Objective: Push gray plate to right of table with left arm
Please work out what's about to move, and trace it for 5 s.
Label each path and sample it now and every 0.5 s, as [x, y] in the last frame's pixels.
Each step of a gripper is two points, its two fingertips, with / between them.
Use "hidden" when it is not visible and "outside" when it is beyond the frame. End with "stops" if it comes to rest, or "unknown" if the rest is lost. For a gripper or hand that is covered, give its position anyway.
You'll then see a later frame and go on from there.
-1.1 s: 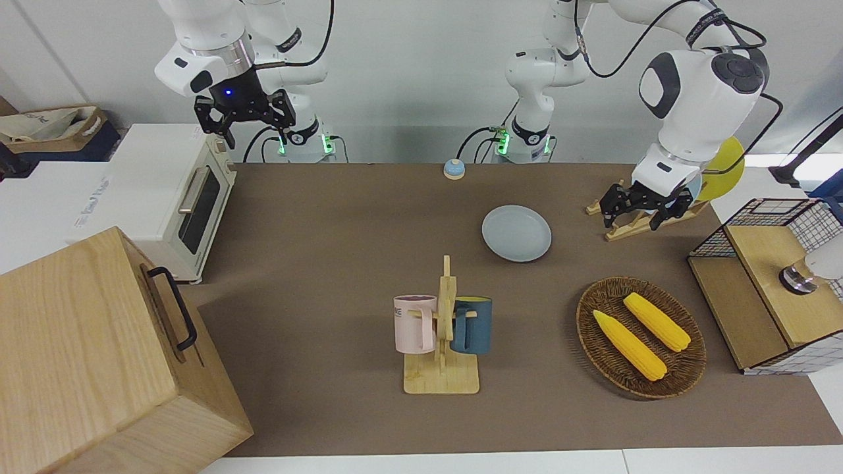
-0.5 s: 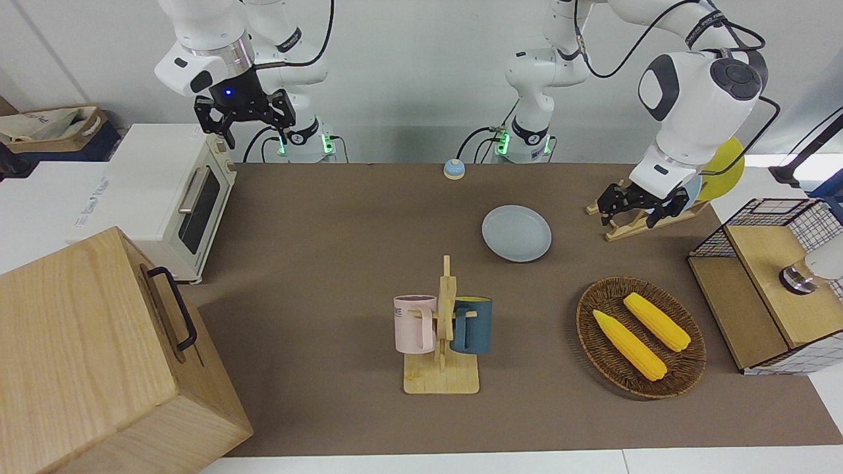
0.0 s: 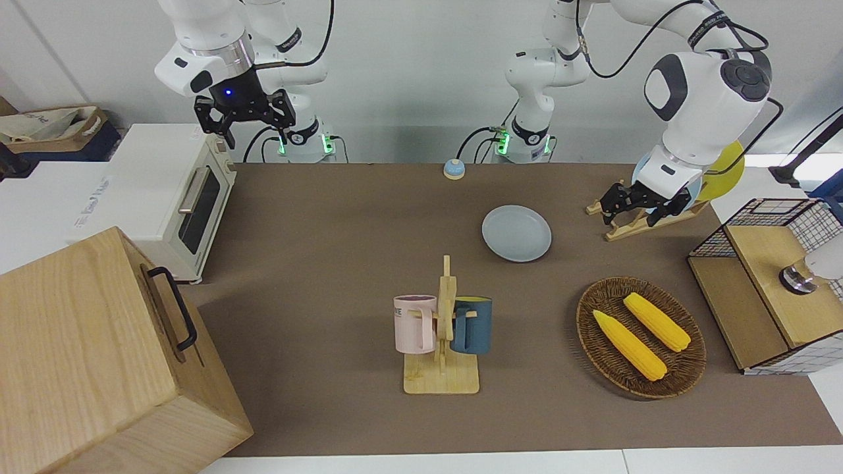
gray plate: [516, 233] [516, 233] [516, 233] [516, 233] [516, 233] [516, 233] [516, 233] [516, 233] [515, 233] [513, 233] [496, 231]
right gripper: [607, 224]/[651, 225] [598, 220]/[641, 223] [582, 220]/[622, 222] [564, 222]/[601, 224] [552, 225]/[587, 226] [540, 230]/[573, 230] [537, 230]/[570, 230] [534, 231]/[565, 232] [540, 236]/[545, 236] [539, 236]/[544, 236] [522, 233]/[527, 233]

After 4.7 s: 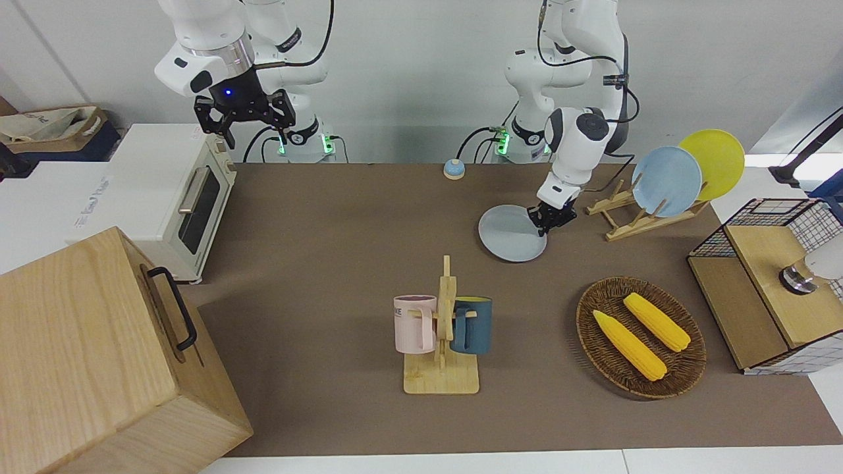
gray plate: [512, 233] [487, 230] [462, 228] [428, 226] [395, 224] [372, 224] [355, 224] [343, 225] stops
right gripper: [539, 236]/[544, 236] [513, 232]/[518, 232] [487, 228]/[492, 228] [455, 225]/[460, 225] [422, 223]/[427, 223] [399, 222]/[403, 222] [382, 222]/[389, 222] [370, 223]/[389, 220] [372, 225]/[403, 218] [400, 219]/[437, 213] [486, 204]/[528, 198]

